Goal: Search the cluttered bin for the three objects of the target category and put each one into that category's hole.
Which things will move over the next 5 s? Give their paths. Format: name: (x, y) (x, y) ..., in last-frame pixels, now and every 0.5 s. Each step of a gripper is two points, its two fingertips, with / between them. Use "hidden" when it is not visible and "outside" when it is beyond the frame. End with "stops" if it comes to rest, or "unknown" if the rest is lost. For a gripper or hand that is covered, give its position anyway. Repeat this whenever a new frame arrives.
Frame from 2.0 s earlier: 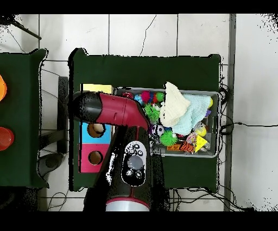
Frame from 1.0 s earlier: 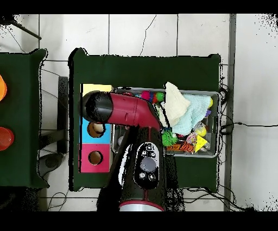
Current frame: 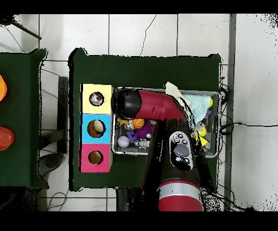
cream knitted cloth: (174, 105) (174, 105) (174, 105) (174, 105) (174, 105) (174, 106) (173, 106) (170, 108) stops
gripper: (132, 101)/(132, 101) (139, 100)/(139, 100) (142, 99)/(142, 99) (149, 99)/(149, 99) (158, 100)/(158, 100) (166, 107)/(166, 107) (166, 114)/(166, 114) (159, 119)/(159, 119) (154, 118)/(160, 119) stops

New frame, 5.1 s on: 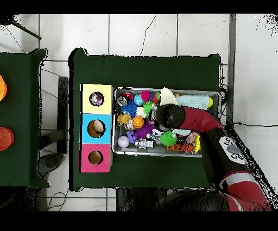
cream knitted cloth: (168, 108) (169, 107) (169, 106) (165, 104) (144, 102) (134, 99) (139, 104) (141, 109) (141, 111) stops
green spiky ball: (149, 109) (149, 108) (149, 108) (147, 107) (129, 100) hidden hidden hidden hidden (130, 110) (130, 110)
gripper: (152, 116)/(159, 116) (155, 115)/(155, 115) (155, 115)/(155, 115) (151, 110)/(151, 110) (137, 102)/(137, 102) (131, 101)/(131, 101) (135, 107)/(135, 107) (136, 112)/(136, 112) (136, 118)/(138, 118) (130, 123)/(139, 123) (128, 123)/(138, 124)

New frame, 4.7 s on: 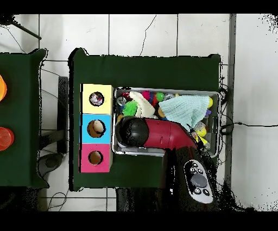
gripper: (129, 123)/(138, 123) (128, 123)/(138, 123) (129, 119)/(138, 120) (130, 116)/(139, 116) (136, 106)/(145, 107) (148, 96)/(158, 97) (160, 93)/(169, 95) (167, 99)/(176, 101) (170, 102)/(178, 104) (168, 107)/(176, 109) (166, 106)/(170, 106)

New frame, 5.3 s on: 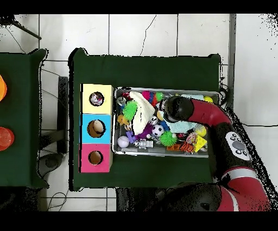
light blue knitted cloth: (182, 112) (182, 111) (177, 110) hidden hidden hidden (134, 109) (134, 111) (136, 109) (139, 107) (144, 101)
gripper: (166, 106)/(166, 106) (165, 106)/(165, 106) (162, 103)/(162, 103) (151, 95)/(151, 95) (136, 92)/(136, 92) (126, 101)/(126, 101) (120, 110)/(120, 110) (124, 111)/(124, 111) (128, 108)/(128, 108) (135, 102)/(135, 102) (133, 99)/(144, 99)

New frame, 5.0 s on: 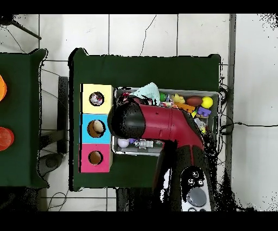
gripper: (133, 99)/(144, 99) (132, 100)/(142, 100) (131, 100)/(141, 101) (137, 102)/(146, 103) (142, 98)/(151, 99) (142, 91)/(151, 92) (144, 85)/(153, 87) (155, 84)/(164, 86) (165, 84)/(174, 87) (162, 86)/(171, 88) (163, 93)/(172, 95)

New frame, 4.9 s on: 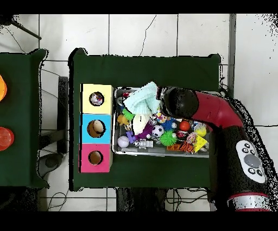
multicolored polka-dot cloth: (169, 112) (169, 112) (169, 112) (168, 112) (167, 113) (166, 114) (163, 114) (159, 113) hidden hidden hidden
gripper: (163, 92)/(171, 93) (167, 99)/(176, 101) (170, 104)/(178, 106) (168, 108)/(177, 109) (166, 109)/(174, 110) (168, 110)/(168, 110) (164, 109)/(164, 109) (159, 105)/(159, 105) (150, 99)/(150, 99) (143, 99)/(143, 99) (137, 102)/(137, 102)

